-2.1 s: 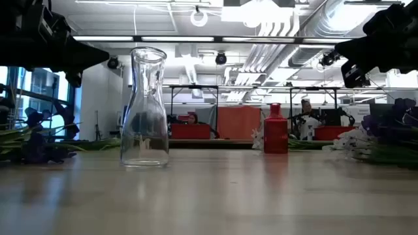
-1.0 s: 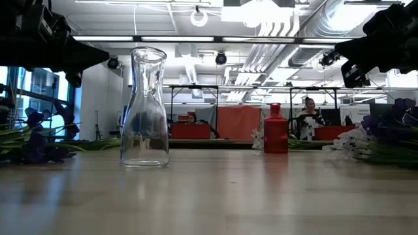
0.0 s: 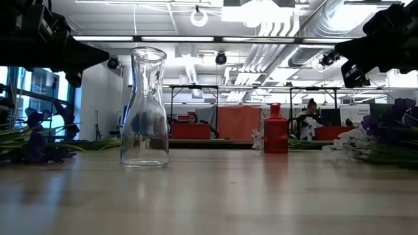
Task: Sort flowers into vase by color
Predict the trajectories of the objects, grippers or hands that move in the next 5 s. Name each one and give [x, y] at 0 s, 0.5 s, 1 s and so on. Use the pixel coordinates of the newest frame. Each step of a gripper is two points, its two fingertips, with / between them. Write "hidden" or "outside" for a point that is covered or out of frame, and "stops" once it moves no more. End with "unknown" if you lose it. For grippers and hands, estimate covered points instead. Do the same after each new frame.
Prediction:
purple flower bunch: [394, 127] [394, 127] [394, 127] [394, 127] [394, 127] [394, 127] [396, 129] hidden hidden hidden [141, 17]
white flower bunch: [375, 148] [375, 148] [375, 148] [375, 148] [375, 148] [375, 148] [375, 148] [362, 148] [349, 148] [344, 148] [344, 148]
clear glass vase: [145, 110] [145, 110] [145, 110] [145, 110] [145, 110] [145, 110] [145, 110] [145, 110] [145, 110] [147, 111] [156, 112]
robot's right gripper: [337, 48]/[337, 48] [337, 48]/[337, 48] [339, 2]/[339, 2] outside outside outside outside outside [294, 3]/[294, 3] outside outside

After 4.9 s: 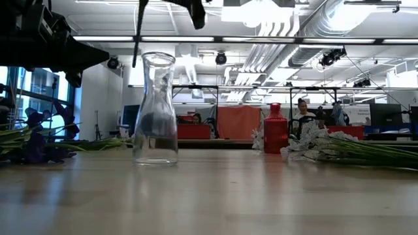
purple flower bunch: [140, 18] [145, 12] [155, 11] [166, 10] [170, 17] [165, 36] [164, 42] stops
robot's left gripper: [110, 58]/[110, 58] [110, 58]/[110, 58] [110, 58]/[110, 58] [111, 58]/[111, 58] [110, 58]/[110, 58] [110, 58]/[110, 58] [110, 58]/[110, 58] [107, 27]/[107, 27] outside outside outside
robot's right gripper: outside outside outside outside outside/[175, 1] [179, 7]/[182, 28] [242, 4]/[240, 33] outside/[328, 22] outside/[289, 30] outside/[285, 35] [280, 1]/[285, 37]

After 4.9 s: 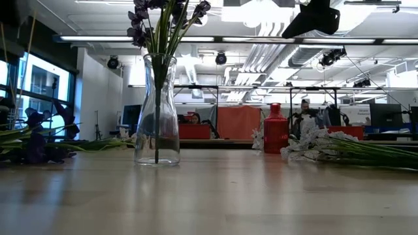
purple flower bunch: [34, 138] [34, 138] [34, 138] [74, 92] [114, 47] [146, 11] [147, 17] [146, 22] [148, 31] [153, 39] [153, 41]
robot's right gripper: [280, 1]/[285, 37] [280, 1]/[285, 37] [280, 2]/[285, 37] [281, 6]/[286, 39] [276, 7]/[284, 40] [276, 10]/[284, 41] [276, 10]/[284, 41] [277, 10]/[284, 41] outside/[282, 22] outside/[281, 3] [328, 11]/[343, 48]

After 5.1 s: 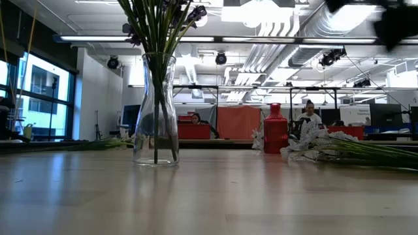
white flower bunch: [344, 148] [344, 148] [320, 99] [296, 49] [281, 16] [276, 24] [271, 41] [265, 57] [261, 66] stops
robot's left gripper: outside outside outside outside outside outside outside outside [97, 38]/[112, 31] [91, 98]/[104, 100] [78, 135]/[91, 138]
robot's right gripper: [374, 13]/[390, 56] outside [408, 179]/outside [363, 111]/[364, 112] [277, 19]/[277, 19] [274, 37]/[274, 37] [270, 52]/[272, 53] [271, 50]/[283, 62] [287, 3]/[298, 21] outside/[286, 18] outside/[288, 9]

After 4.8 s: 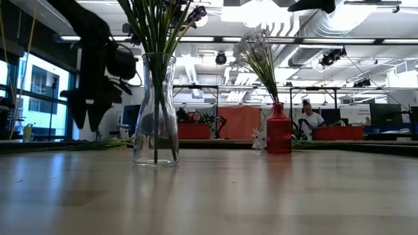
white flower bunch: [101, 143] [101, 143] [104, 143] [116, 103] [135, 41] [161, 22] [189, 15] [217, 8] [224, 8] [225, 9] [233, 11]
robot's left gripper: [80, 126]/[93, 129] [75, 143]/[87, 147] [81, 149]/[82, 149] [105, 113]/[105, 113] [139, 52]/[139, 52] [173, 22]/[173, 22] outside outside outside outside outside
robot's right gripper: outside/[288, 11] outside/[289, 10] outside/[290, 7] outside/[293, 14] [276, 27]/[289, 44] [256, 13]/[258, 31] outside outside outside outside outside

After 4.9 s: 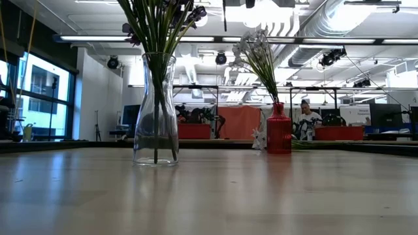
white flower bunch: [225, 10] [268, 15] [294, 19] [293, 24] [289, 34] [285, 45] [283, 56] [282, 63] stops
robot's left gripper: outside [190, 15]/[191, 5] [182, 19]/[184, 8] [184, 28]/[186, 16] [185, 24]/[187, 12] [185, 25]/[187, 13] [183, 29]/[186, 18] [179, 39]/[182, 30] [162, 22]/[164, 13] [149, 12]/[151, 2] [160, 28]/[163, 19]
robot's right gripper: outside outside [284, 8]/[284, 8] [287, 32]/[287, 32] [288, 33]/[288, 33] [277, 53]/[277, 53] [273, 53]/[280, 61] [312, 48]/[314, 61] [336, 99]/[359, 101] [299, 77]/[319, 90] [295, 119]/[315, 127]

